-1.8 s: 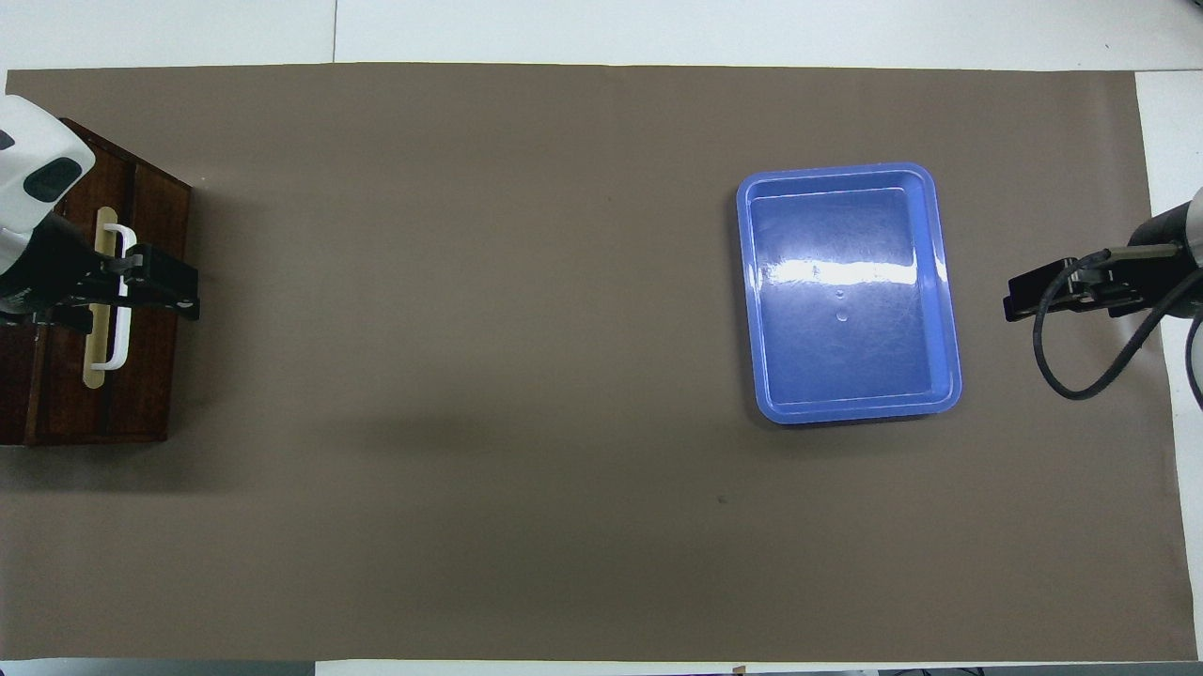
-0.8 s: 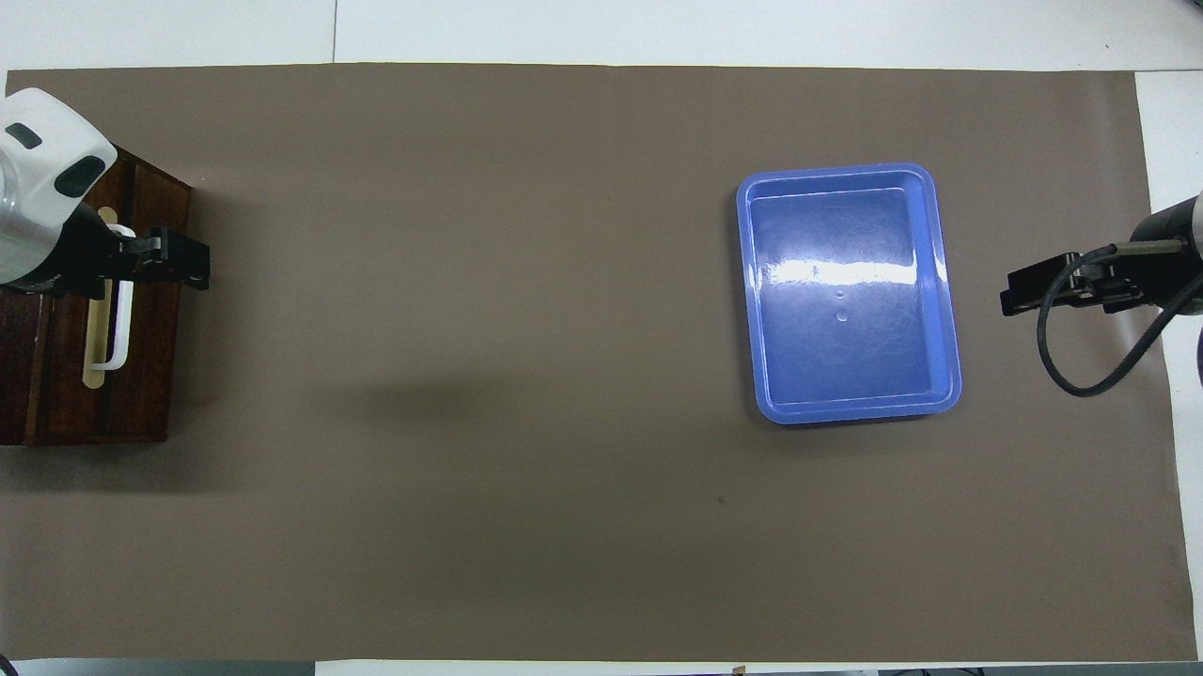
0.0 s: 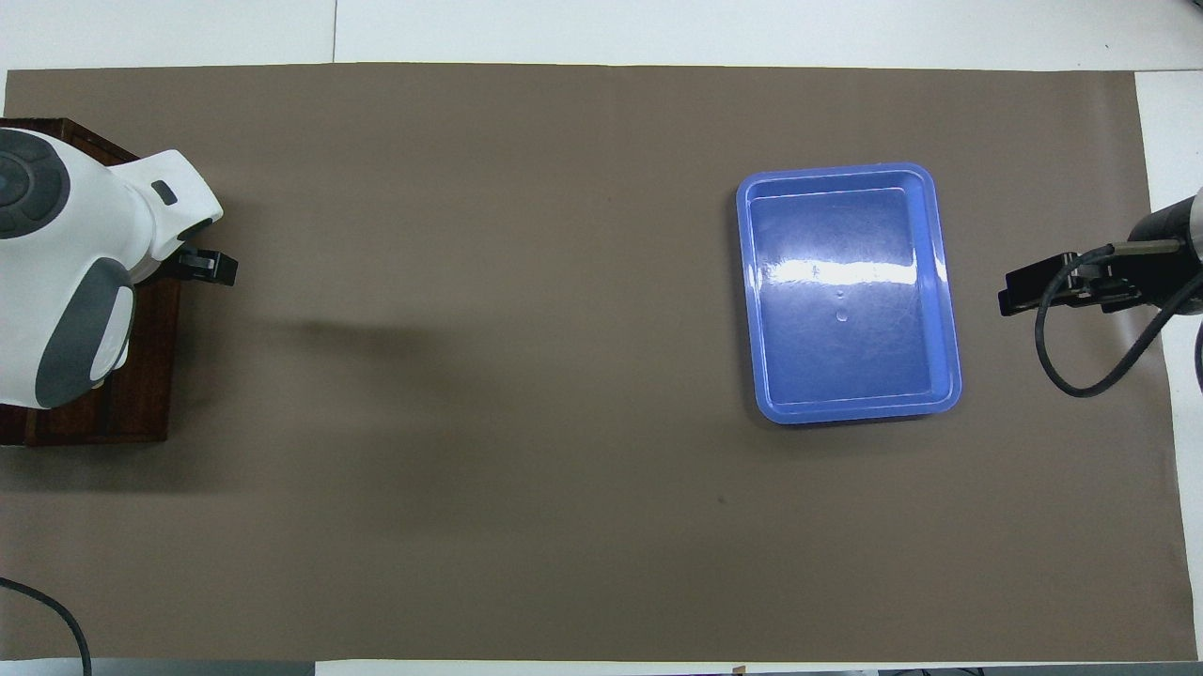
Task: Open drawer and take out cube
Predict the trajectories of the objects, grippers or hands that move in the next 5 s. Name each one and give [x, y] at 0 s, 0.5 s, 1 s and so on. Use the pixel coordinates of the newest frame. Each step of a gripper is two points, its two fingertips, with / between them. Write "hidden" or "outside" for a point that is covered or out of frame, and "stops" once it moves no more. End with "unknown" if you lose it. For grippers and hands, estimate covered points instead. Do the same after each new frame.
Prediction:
wooden drawer with white handle: [15, 287] [18, 287] [77, 286] [131, 285] [156, 284] stops
yellow cube: hidden hidden hidden [136, 284] [171, 284] [171, 284] [171, 284] [174, 284] [167, 262] [298, 246] [449, 289]
robot's left gripper: [208, 270]/[118, 253] [182, 275]/[95, 257] [211, 287]/[128, 272] [356, 280]/[278, 277] [358, 264]/[278, 271] [218, 200]/[136, 236] [184, 232]/[117, 275] [194, 250]/[137, 286] [175, 237]/[135, 264] [298, 213]/[278, 259] [436, 263]/[434, 310]
robot's right gripper: [1104, 300]/[1008, 302] [1104, 299]/[1009, 302] [1105, 299]/[1009, 301] [1102, 294]/[1007, 297] [1103, 294]/[1007, 297] [1108, 292]/[1011, 295] [1107, 292]/[1010, 297] [1027, 327]/[943, 307] [859, 354]/[795, 302] [757, 356]/[713, 286] [722, 362]/[688, 290]

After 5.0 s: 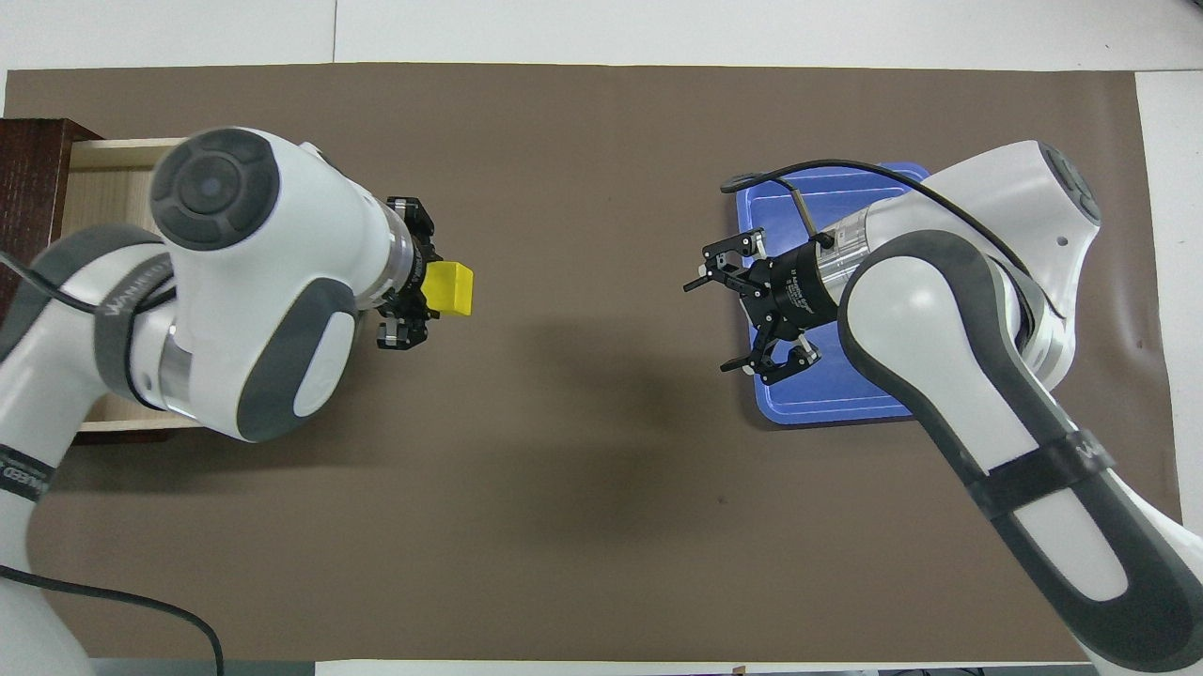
yellow cube: [445, 287] [513, 315] [528, 326] [532, 333] [532, 336] [532, 336] [531, 334] [528, 330] [519, 322] [543, 303] [717, 251]
robot's left gripper: [430, 260]/[427, 306] [494, 293]/[502, 338] [508, 302]/[516, 346] [512, 313]/[519, 357] [512, 314]/[519, 358] [511, 313]/[518, 357] [509, 312]/[516, 356] [505, 309]/[513, 353] [489, 288]/[500, 356] [364, 239]/[368, 316] [252, 228]/[244, 304]
robot's right gripper: [725, 361]/[691, 289] [649, 374]/[620, 306] [607, 378]/[582, 311] [566, 376]/[545, 305] [552, 379]/[531, 307] [546, 379]/[526, 307] [542, 375]/[526, 307] [529, 356]/[521, 312] [525, 347]/[517, 303] [542, 335]/[536, 291] [724, 267]/[719, 225]

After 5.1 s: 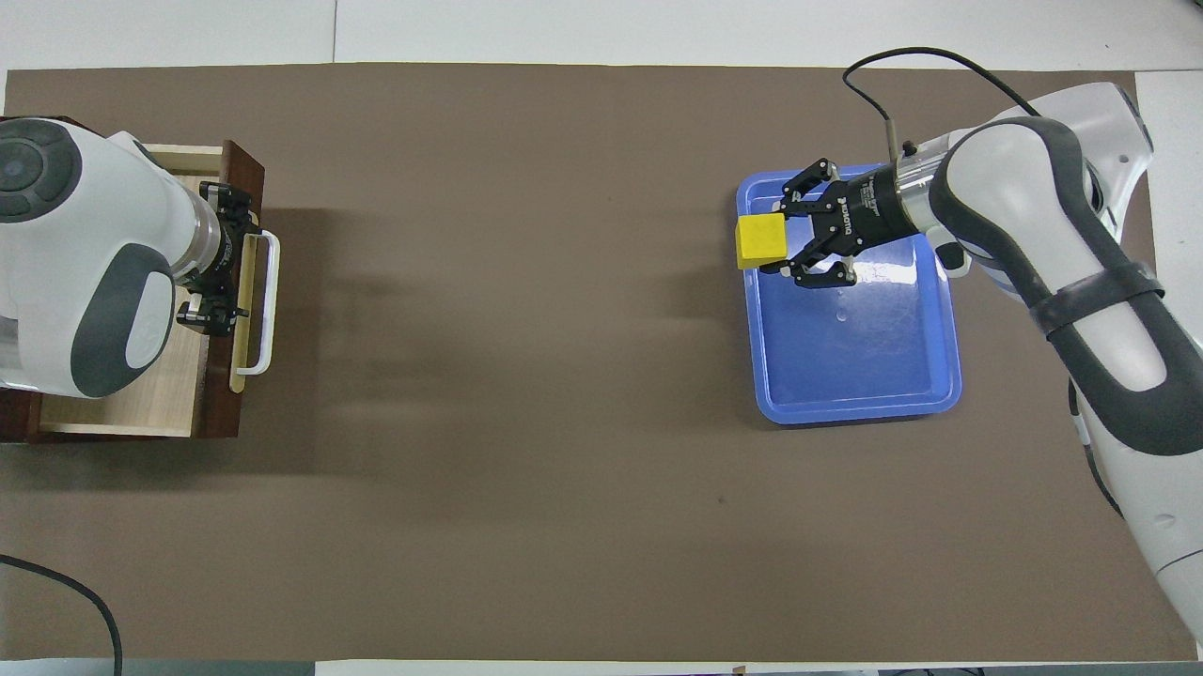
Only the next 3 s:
wooden drawer with white handle: [141, 289] [62, 289] [17, 287] stops
yellow cube: [761, 238] [830, 289] [845, 325] stops
robot's left gripper: [248, 230]/[237, 305] [146, 230]/[126, 305] [105, 233]/[86, 308] [163, 225]/[129, 299] [178, 308]/[91, 359] [207, 332]/[111, 354] [222, 332]/[129, 352]
robot's right gripper: [760, 267]/[755, 226] [833, 317]/[824, 278] [847, 347]/[837, 308] [863, 353]/[844, 289] [928, 326]/[881, 266] [1020, 303]/[933, 286] [1094, 326]/[992, 338]

